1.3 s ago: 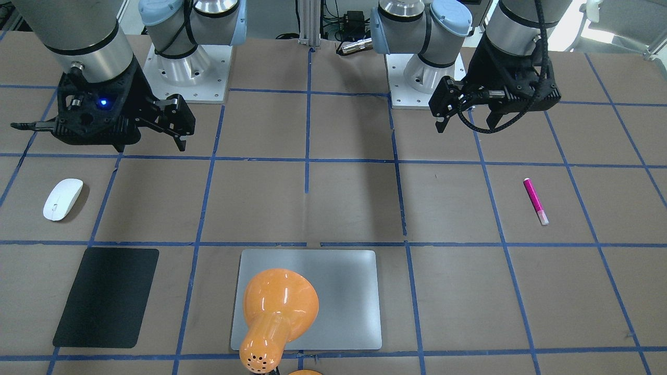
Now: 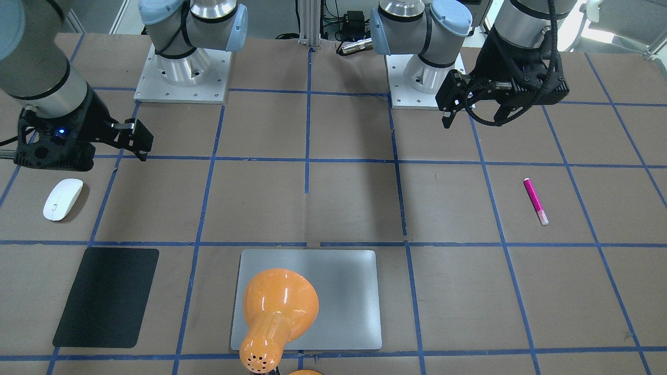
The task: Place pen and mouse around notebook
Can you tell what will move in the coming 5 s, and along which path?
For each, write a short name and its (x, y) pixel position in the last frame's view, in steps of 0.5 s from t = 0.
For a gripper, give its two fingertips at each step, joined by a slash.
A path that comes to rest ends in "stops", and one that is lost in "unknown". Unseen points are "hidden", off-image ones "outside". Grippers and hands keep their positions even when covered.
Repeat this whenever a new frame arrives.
white computer mouse: (63, 199) (63, 199) (63, 199) (63, 199) (63, 200) (63, 201) (77, 231) (92, 263) (100, 282) (103, 288) (106, 295)
pink pen: (536, 201) (536, 201) (536, 201) (536, 201) (536, 201) (536, 201) (534, 201) (532, 202) (499, 202) (437, 201) (375, 201)
robot's left gripper: (494, 123)/(447, 125) (518, 134)/(474, 137) (557, 165)/(525, 172) (566, 192)/(534, 195) (553, 196)/(524, 198) (544, 197)/(522, 198) (536, 199)/(530, 199) (538, 198)/(532, 199) (510, 205)/(504, 206) (430, 206)/(425, 209) (364, 197)/(360, 201)
robot's right gripper: (143, 156)/(95, 154) (90, 174)/(45, 171) (79, 187)/(39, 184) (82, 194)/(45, 191) (84, 196)/(48, 195) (82, 197)/(55, 196) (71, 198)/(45, 197) (105, 234)/(77, 234) (125, 281)/(97, 281) (127, 284)/(97, 285) (122, 276)/(76, 277)

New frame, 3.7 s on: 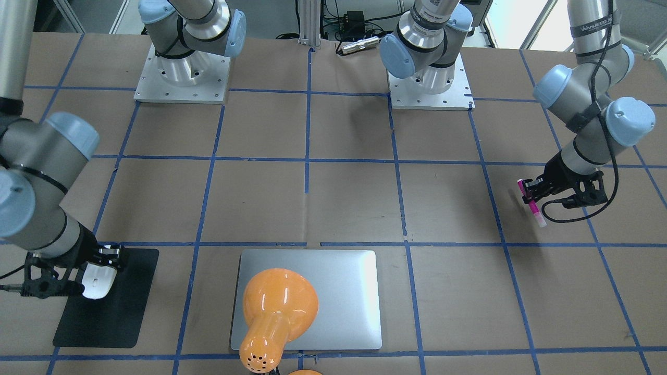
white computer mouse: (99, 278) (102, 285) (104, 291) stops
pink pen: (532, 202) (470, 202) (408, 201) (357, 203) (329, 207) (306, 211) stops
robot's left gripper: (530, 200)/(524, 201) (479, 208)/(474, 210) (394, 202)/(390, 206) (346, 194)/(344, 199) (315, 199)/(313, 205) (305, 207)/(303, 214) (313, 192)/(304, 217) (352, 166)/(324, 188) (414, 134)/(375, 142) (467, 126)/(422, 126) (481, 139)/(433, 141)
robot's right gripper: (120, 264)/(92, 264) (127, 283)/(99, 284) (128, 284)/(85, 285) (123, 251)/(73, 254) (152, 172)/(97, 177) (183, 107)/(128, 114) (188, 116)/(134, 125) (182, 141)/(127, 147) (187, 148)/(131, 151) (197, 148)/(142, 152) (194, 149)/(140, 152)

